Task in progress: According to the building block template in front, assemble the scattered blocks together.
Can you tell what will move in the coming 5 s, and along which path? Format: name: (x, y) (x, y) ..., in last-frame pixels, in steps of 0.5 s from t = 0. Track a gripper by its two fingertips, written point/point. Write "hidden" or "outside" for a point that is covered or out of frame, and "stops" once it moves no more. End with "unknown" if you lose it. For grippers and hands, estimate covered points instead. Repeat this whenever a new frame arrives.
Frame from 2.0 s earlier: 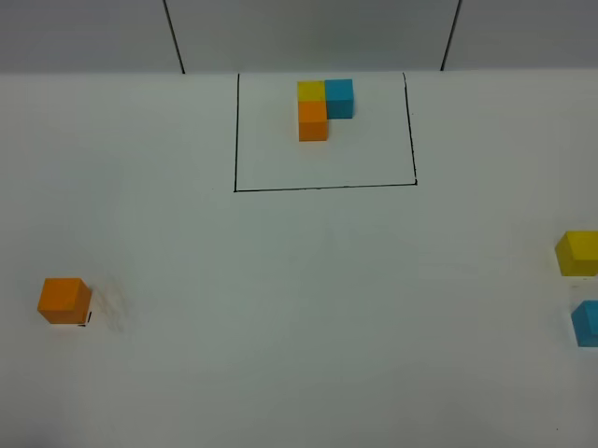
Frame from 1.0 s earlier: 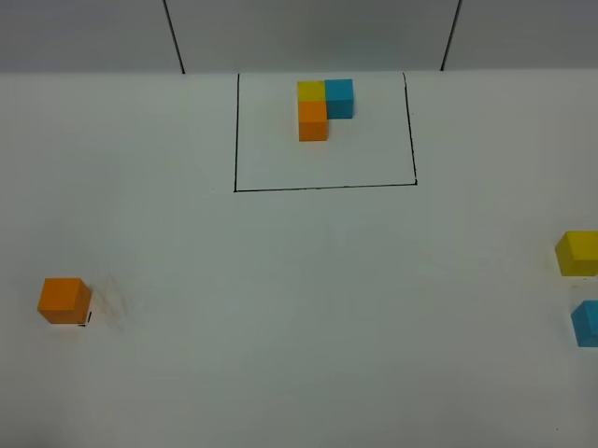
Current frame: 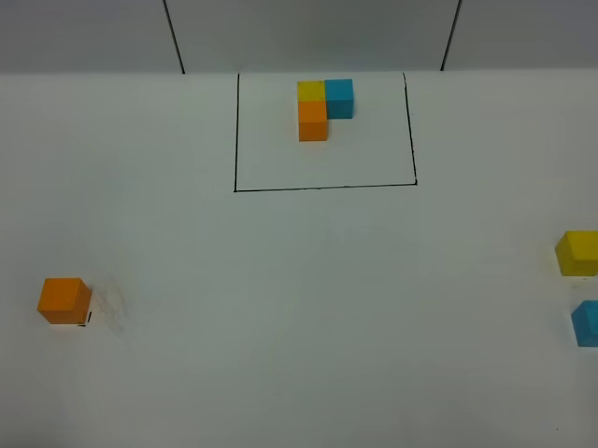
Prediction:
orange block: (64, 301) (64, 301) (64, 301) (64, 301) (64, 301) (64, 301) (64, 301) (64, 301) (63, 301) (57, 300) (50, 281)
left gripper: outside outside outside outside (9, 317)/(11, 273) (36, 317)/(38, 270) (55, 317)/(58, 269) (63, 315)/(67, 268) (62, 319)/(67, 274) (58, 320)/(63, 277) (50, 301)/(54, 258)

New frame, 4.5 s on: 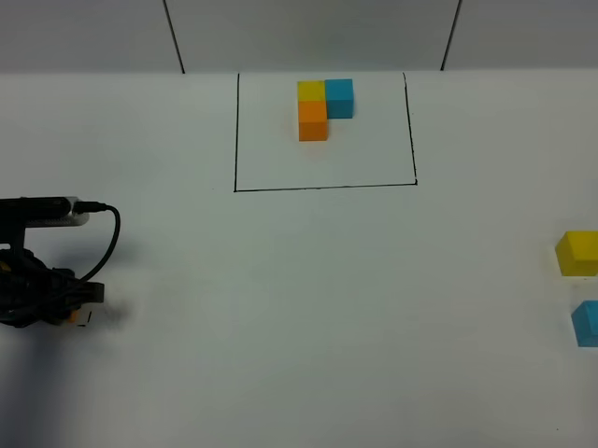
orange block: (57, 300) (50, 280) (74, 271) (102, 265) (154, 263) (212, 247) (228, 256) (239, 269) (249, 280) (259, 279) (263, 288)
left gripper: (58, 320)/(63, 277) (50, 300)/(53, 257) (82, 291)/(67, 252) (113, 289)/(92, 248) (155, 285)/(144, 243) (215, 272)/(205, 228) (232, 281)/(223, 237) (242, 293)/(235, 249) (253, 304)/(247, 261) (266, 301)/(257, 258) (268, 307)/(261, 265)

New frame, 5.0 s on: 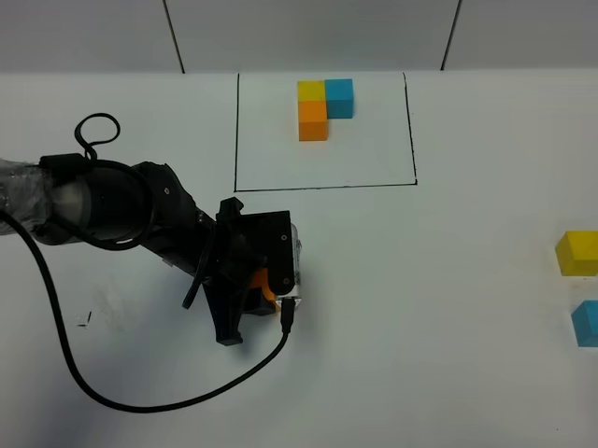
left gripper: (268, 308)/(262, 266) (271, 308)/(264, 265) (274, 308)/(266, 265) (276, 308)/(267, 264) (279, 306)/(266, 262) (281, 304)/(266, 252) (288, 287)/(272, 233) (295, 269)/(277, 214) (289, 247)/(276, 191) (283, 225)/(261, 182) (263, 208)/(237, 170)

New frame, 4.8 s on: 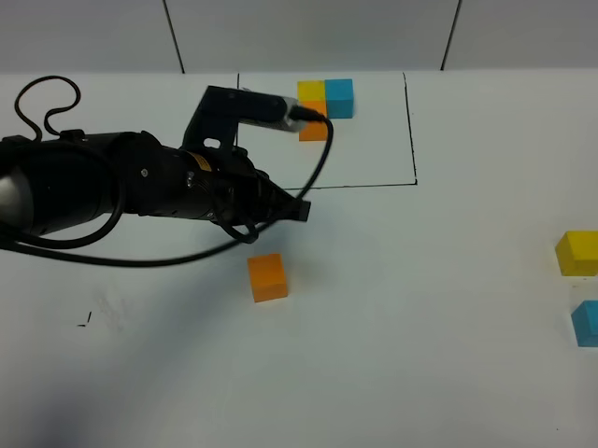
left gripper: (280, 215)/(252, 177) (245, 200)/(221, 163) (165, 196)/(145, 158) (56, 237)/(42, 204) outside outside outside outside outside outside outside

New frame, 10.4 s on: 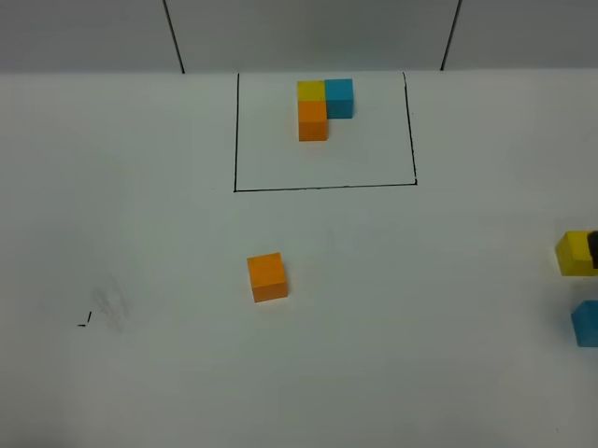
yellow block: (579, 253) (579, 253) (579, 253) (579, 253) (579, 251) (576, 243) (565, 228) (549, 209) (533, 190) (495, 189) (426, 159)
right gripper: (596, 266)/(591, 237) (577, 255)/(559, 227) (570, 262)/(555, 229) (562, 268)/(550, 231) (561, 269)/(550, 230) (568, 262)/(558, 224) (562, 247)/(552, 207) (549, 228)/(538, 184) (536, 208)/(523, 162) (503, 203)/(491, 154) (436, 171)/(423, 119)

